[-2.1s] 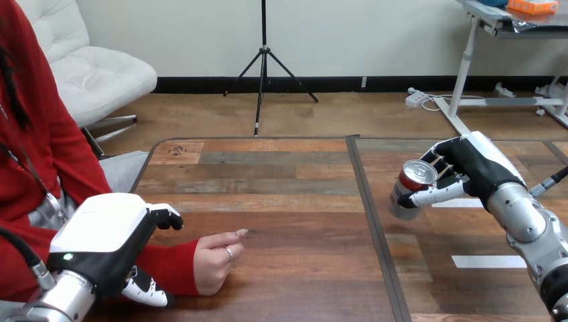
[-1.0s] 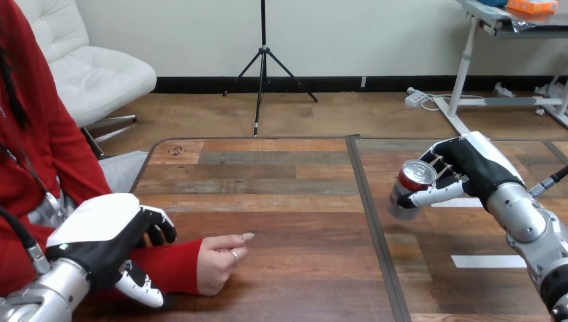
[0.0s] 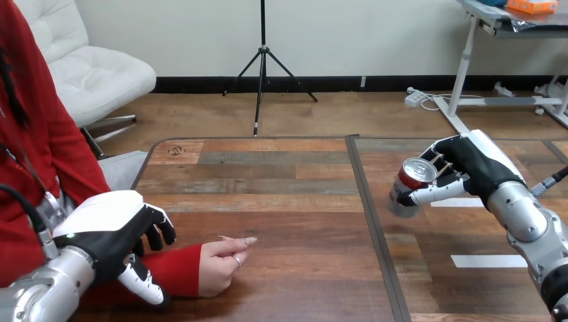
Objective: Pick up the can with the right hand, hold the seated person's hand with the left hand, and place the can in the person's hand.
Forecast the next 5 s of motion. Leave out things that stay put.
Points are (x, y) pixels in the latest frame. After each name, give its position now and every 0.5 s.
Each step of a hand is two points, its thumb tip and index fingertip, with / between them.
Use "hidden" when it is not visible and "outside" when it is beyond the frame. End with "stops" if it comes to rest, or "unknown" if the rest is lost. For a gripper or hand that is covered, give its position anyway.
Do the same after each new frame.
left robot hand: (167, 303)/(171, 242) (168, 309)/(174, 245) (169, 314)/(178, 249) (169, 318)/(180, 250) (169, 318)/(182, 241) (169, 319)/(183, 240) (169, 319)/(180, 244) (169, 319)/(175, 246) (169, 318)/(172, 246) (171, 317)/(171, 246) (173, 311)/(171, 244)
human hand: (257, 239)/(248, 254) (253, 237)/(246, 251) (249, 234)/(244, 249) (248, 234)/(244, 249) (259, 241)/(251, 256) (265, 245)/(255, 259) (267, 248)/(257, 262) (268, 250)/(257, 263) (266, 249)/(256, 262) (264, 246)/(255, 260) (262, 242)/(254, 256)

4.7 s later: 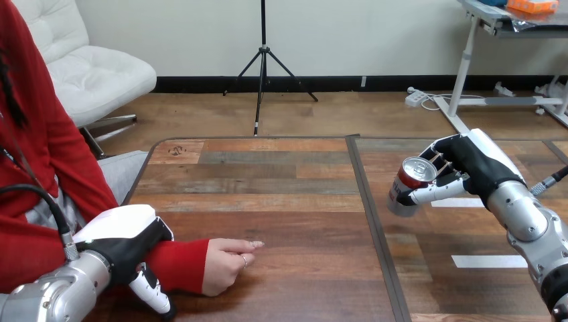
red and silver can: (412, 187) (412, 187) (412, 187) (412, 187) (411, 187) (409, 189) (402, 190) (388, 193) (371, 197) (351, 198) (329, 194)
left robot hand: (171, 316)/(171, 245) (174, 308)/(170, 244) (177, 300)/(170, 241) (176, 294)/(167, 236) (177, 287)/(165, 230) (178, 279)/(165, 222) (184, 279)/(169, 221) (184, 279)/(171, 220) (187, 277)/(174, 220) (192, 272)/(178, 215) (198, 267)/(183, 211)
right robot hand: (399, 199)/(416, 163) (399, 199)/(416, 163) (399, 199)/(416, 163) (399, 199)/(416, 163) (397, 200)/(415, 163) (395, 200)/(413, 165) (388, 202)/(406, 165) (374, 205)/(392, 168) (357, 209)/(375, 173) (339, 209)/(356, 173) (317, 205)/(333, 168)
human hand: (264, 244)/(255, 258) (261, 241)/(254, 255) (260, 238)/(255, 254) (257, 233)/(255, 250) (257, 226)/(259, 241) (258, 216)/(265, 230) (264, 217)/(277, 235) (263, 215)/(281, 238) (263, 213)/(284, 238) (264, 207)/(287, 233) (265, 200)/(291, 229)

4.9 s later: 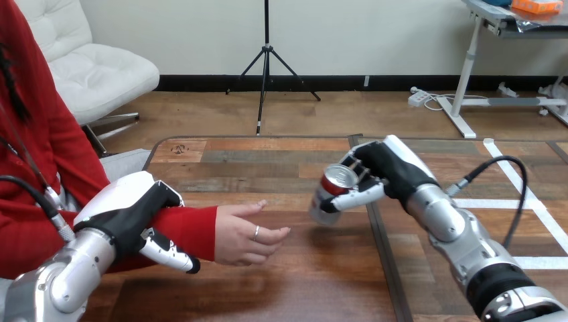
red and silver can: (333, 195) (313, 188) (296, 182) (286, 173) (279, 169) (279, 178) (280, 187) (280, 188) (280, 189) (282, 185) (285, 177)
left robot hand: (197, 268)/(182, 212) (204, 264)/(188, 209) (209, 260)/(193, 205) (213, 255)/(196, 202) (216, 253)/(198, 201) (216, 253)/(198, 201) (217, 251)/(199, 200) (218, 251)/(200, 199) (219, 250)/(200, 198) (221, 246)/(203, 194) (225, 239)/(207, 188)
right robot hand: (321, 205)/(337, 169) (302, 201)/(317, 163) (286, 196)/(300, 156) (276, 188)/(289, 146) (268, 186)/(281, 142) (267, 195)/(279, 151) (267, 204)/(279, 161) (268, 205)/(280, 162) (269, 205)/(280, 164) (265, 199)/(283, 160) (261, 187)/(288, 153)
human hand: (265, 202)/(290, 229) (265, 194)/(294, 227) (264, 186)/(297, 222) (261, 175)/(298, 207) (258, 165)/(297, 198) (260, 169)/(294, 205) (266, 182)/(292, 215) (266, 184)/(292, 217) (266, 187)/(293, 218) (268, 185)/(298, 214) (269, 180)/(306, 206)

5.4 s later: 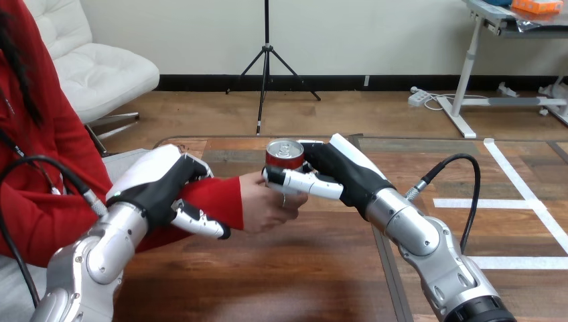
red and silver can: (284, 168) (290, 151) (308, 138) (318, 139) (323, 154) (325, 172) (328, 184) (328, 194) (328, 203) (322, 212) (302, 219)
left robot hand: (229, 233)/(211, 181) (248, 215)/(224, 163) (272, 194)/(241, 151) (286, 191)/(254, 152) (287, 200)/(260, 167) (279, 193)/(258, 176) (270, 190)/(254, 178) (269, 194)/(252, 181) (269, 197)/(237, 153) (268, 202)/(226, 139) (268, 205)/(230, 152)
right robot hand: (263, 173)/(289, 146) (271, 147)/(287, 127) (282, 127)/(274, 115) (299, 125)/(285, 110) (308, 136)/(294, 123) (324, 136)/(304, 124) (330, 131)/(309, 121) (337, 132)/(312, 124) (341, 135)/(313, 130) (342, 135)/(312, 131) (343, 132)/(308, 128)
human hand: (267, 173)/(307, 197) (275, 153)/(318, 179) (289, 131)/(332, 168) (298, 125)/(344, 168) (303, 141)/(350, 180) (307, 151)/(350, 179) (312, 147)/(342, 187) (313, 153)/(342, 182) (314, 160)/(343, 178) (309, 169)/(337, 186) (286, 197)/(313, 224)

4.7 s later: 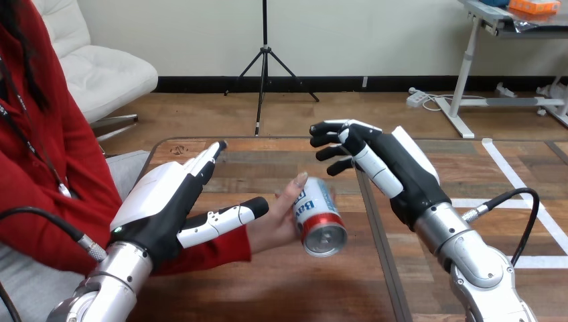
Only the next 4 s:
red and silver can: (319, 216) (290, 221) (240, 205) hidden hidden hidden (267, 198) (359, 211) (433, 223)
left robot hand: (267, 205)/(225, 143) (269, 205)/(234, 158) (271, 189)/(245, 149) (255, 157)/(243, 111) (224, 158)/(227, 93) (230, 186)/(236, 121) (239, 215)/(247, 153) (243, 224)/(254, 167) (240, 223)/(253, 170)
right robot hand: (343, 133)/(311, 130) (343, 132)/(306, 127) (348, 133)/(304, 126) (370, 128)/(311, 113) (414, 155)/(338, 121) (430, 206)/(352, 169) (441, 244)/(362, 205) (446, 247)/(366, 205) (446, 252)/(368, 208)
human hand: (305, 173)/(333, 192) (273, 213)/(300, 245) (232, 196)/(255, 229) (201, 205)/(217, 225) (197, 199)/(213, 216) (213, 189)/(244, 207) (254, 189)/(301, 213) (349, 203)/(387, 229) (416, 215)/(454, 242)

